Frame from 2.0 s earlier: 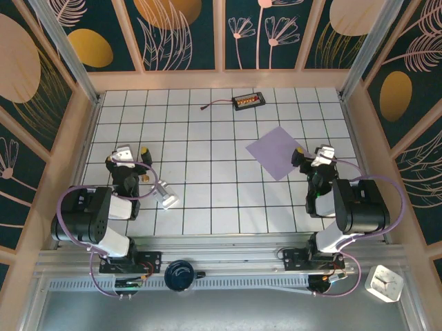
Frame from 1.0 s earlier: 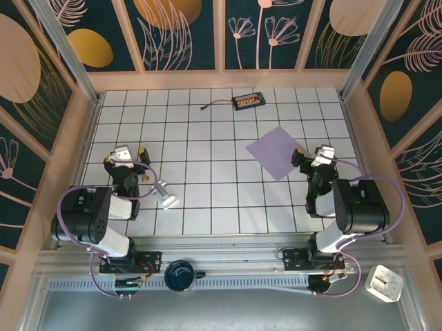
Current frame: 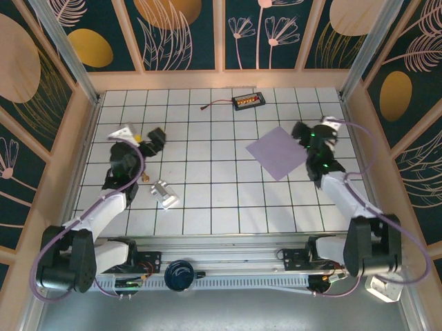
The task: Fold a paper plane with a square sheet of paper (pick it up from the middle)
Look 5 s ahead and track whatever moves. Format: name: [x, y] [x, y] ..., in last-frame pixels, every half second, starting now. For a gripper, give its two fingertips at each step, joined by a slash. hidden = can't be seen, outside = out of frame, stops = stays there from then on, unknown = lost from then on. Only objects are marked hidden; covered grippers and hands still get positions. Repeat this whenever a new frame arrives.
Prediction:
purple square sheet of paper: [278, 153] [278, 153] [245, 161] [210, 173] [202, 175] [202, 175] [202, 175] [202, 175] [201, 174] [212, 169] [229, 167]
robot's left gripper: [139, 136]/[158, 128] [168, 147]/[187, 142] [166, 152]/[186, 147] [167, 161]/[188, 156] [183, 173]/[207, 172] [188, 174]/[211, 174] [190, 173]/[213, 173] [190, 173]/[212, 173] [192, 172]/[211, 173] [202, 174]/[211, 173] [232, 157]/[235, 155]
robot's right gripper: [302, 125]/[323, 135] [272, 147]/[284, 151] [248, 160]/[258, 161] [219, 160]/[232, 160] [253, 147]/[273, 151] [251, 150]/[271, 153] [253, 152]/[272, 155] [253, 152]/[273, 155] [253, 152]/[273, 155] [253, 152]/[273, 155] [268, 141]/[287, 146]

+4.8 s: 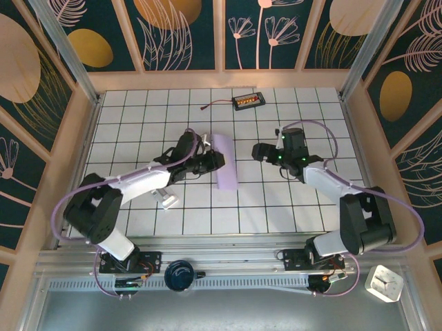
purple square sheet of paper: [224, 161] [236, 175] [233, 179] [231, 180] [228, 181] [226, 179] [224, 178] [222, 178] [224, 178] [227, 179] [229, 179]
robot's left gripper: [221, 162]/[224, 161] [234, 173]/[237, 171] [226, 179]/[230, 177] [222, 181]/[227, 180] [218, 179]/[227, 176] [214, 178]/[227, 176] [211, 178]/[220, 177] [211, 178]/[218, 178] [213, 178]/[219, 178] [221, 178]/[227, 179] [221, 178]/[227, 178]
robot's right gripper: [256, 151]/[275, 154] [260, 149]/[277, 153] [241, 167]/[250, 168] [233, 174]/[238, 175] [233, 177]/[236, 177] [230, 175]/[233, 175] [226, 172]/[228, 173] [231, 164]/[235, 165] [241, 167]/[246, 168] [252, 164]/[257, 165] [254, 166]/[260, 167]

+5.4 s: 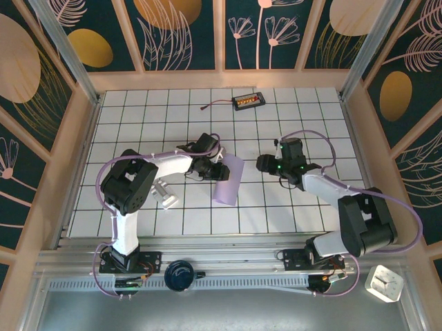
robot's right gripper: [259, 162]/[271, 164] [263, 161]/[276, 164] [263, 161]/[276, 164] [262, 162]/[275, 164] [262, 162]/[274, 164] [255, 171]/[256, 171] [248, 175]/[248, 175] [248, 176]/[248, 176] [247, 177]/[247, 177] [252, 173]/[252, 173] [253, 170]/[253, 170]

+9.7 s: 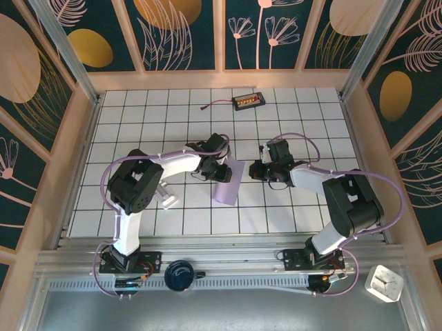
robot's left gripper: [219, 178]/[226, 180] [219, 178]/[226, 180] [219, 178]/[226, 180] [219, 178]/[226, 180] [219, 179]/[226, 180] [219, 178]/[226, 180] [219, 178]/[228, 179] [214, 175]/[228, 178] [221, 171]/[225, 171] [221, 176]/[224, 176] [222, 165]/[226, 165]
robot's right gripper: [250, 172]/[250, 172] [249, 173]/[249, 173] [245, 172]/[245, 172] [237, 175]/[237, 175] stops

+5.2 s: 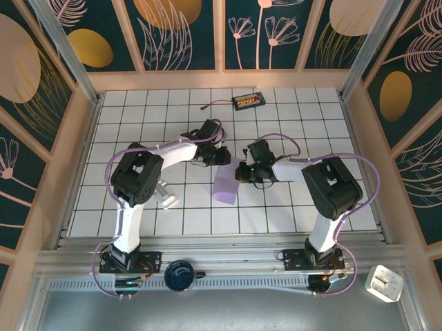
robot's left gripper: [225, 162]/[228, 161] [223, 162]/[227, 162] [222, 160]/[224, 160] [219, 162]/[223, 161] [219, 180]/[220, 179] [219, 189]/[222, 189] [217, 194]/[220, 193] [213, 195]/[215, 195] [219, 180]/[221, 180] [214, 182]/[216, 181] [216, 187]/[217, 187]

